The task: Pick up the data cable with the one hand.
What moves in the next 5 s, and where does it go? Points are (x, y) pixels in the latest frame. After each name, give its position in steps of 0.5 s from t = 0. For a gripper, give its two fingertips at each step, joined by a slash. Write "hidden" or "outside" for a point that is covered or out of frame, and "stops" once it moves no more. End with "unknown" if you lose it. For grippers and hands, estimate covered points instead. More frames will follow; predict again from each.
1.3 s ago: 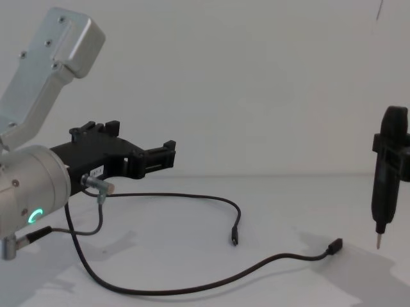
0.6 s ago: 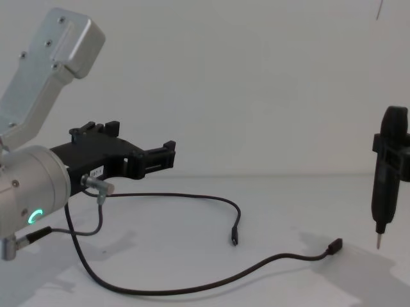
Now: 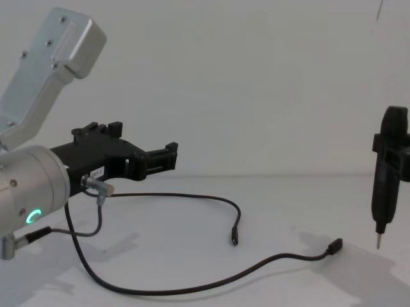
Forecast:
black data cable: (187, 252) (187, 252) (187, 252) (187, 252) (187, 252) (187, 252) (187, 252) (184, 251) (179, 248) (177, 242) (177, 232)
left gripper: (172, 152)/(116, 129) (192, 167)/(140, 144) (218, 190)/(170, 168) (245, 213)/(200, 192) (267, 234)/(226, 214) (281, 252)/(242, 231) (284, 261)/(252, 241) (278, 259)/(261, 248) (271, 254)/(265, 251) (265, 241)/(262, 238) (260, 220)/(256, 216)
right gripper: (377, 143)/(393, 141) (377, 143)/(393, 141) (377, 143)/(393, 141) (377, 143)/(393, 141) (377, 143)/(393, 141) (377, 143)/(393, 141) (377, 143)/(393, 141) (377, 143)/(393, 141) (377, 143)/(393, 141) (377, 110)/(392, 110) (376, 58)/(390, 60)

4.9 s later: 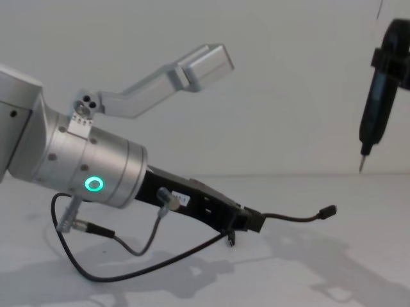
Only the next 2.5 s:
black data cable: (177, 233) (177, 229) (177, 225) stops
left gripper: (260, 221)/(256, 217) (257, 214)/(254, 210) (255, 206)/(251, 202) (253, 201)/(249, 197) stops
right gripper: (377, 58)/(391, 60) (371, 58)/(385, 60) (365, 58)/(378, 61) (362, 64)/(374, 66) (361, 77)/(373, 79) (359, 84)/(371, 86)

